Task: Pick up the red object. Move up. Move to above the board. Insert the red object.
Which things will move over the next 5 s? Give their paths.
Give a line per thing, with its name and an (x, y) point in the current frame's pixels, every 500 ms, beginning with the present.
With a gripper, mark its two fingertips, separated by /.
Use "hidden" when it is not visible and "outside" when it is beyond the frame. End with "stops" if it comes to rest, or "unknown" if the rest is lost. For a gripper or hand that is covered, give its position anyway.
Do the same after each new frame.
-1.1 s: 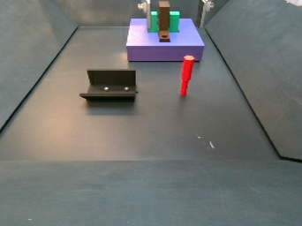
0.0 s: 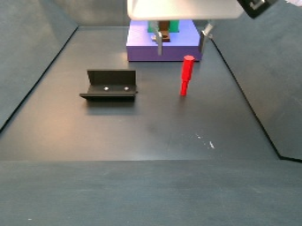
red peg: (187, 74) (187, 74) (193, 75) (190, 73) (192, 71) (198, 52) (204, 28) hidden hidden hidden hidden
gripper: (160, 53)/(198, 52) (169, 66)/(205, 65) (183, 75)/(198, 75) (180, 72)/(196, 72) (183, 72)/(199, 72) (185, 72)/(201, 72) (189, 43)/(206, 43) outside outside outside outside

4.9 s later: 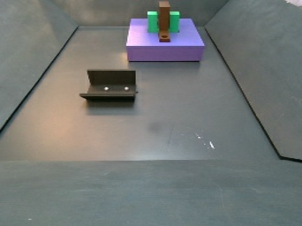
red peg: hidden hidden hidden hidden (170, 4) (169, 13) (167, 19) (165, 23) (164, 27) stops
gripper: outside outside outside outside outside (160, 16)/(173, 15) (159, 17)/(172, 17) (156, 25)/(168, 25) (156, 28)/(168, 27) stops

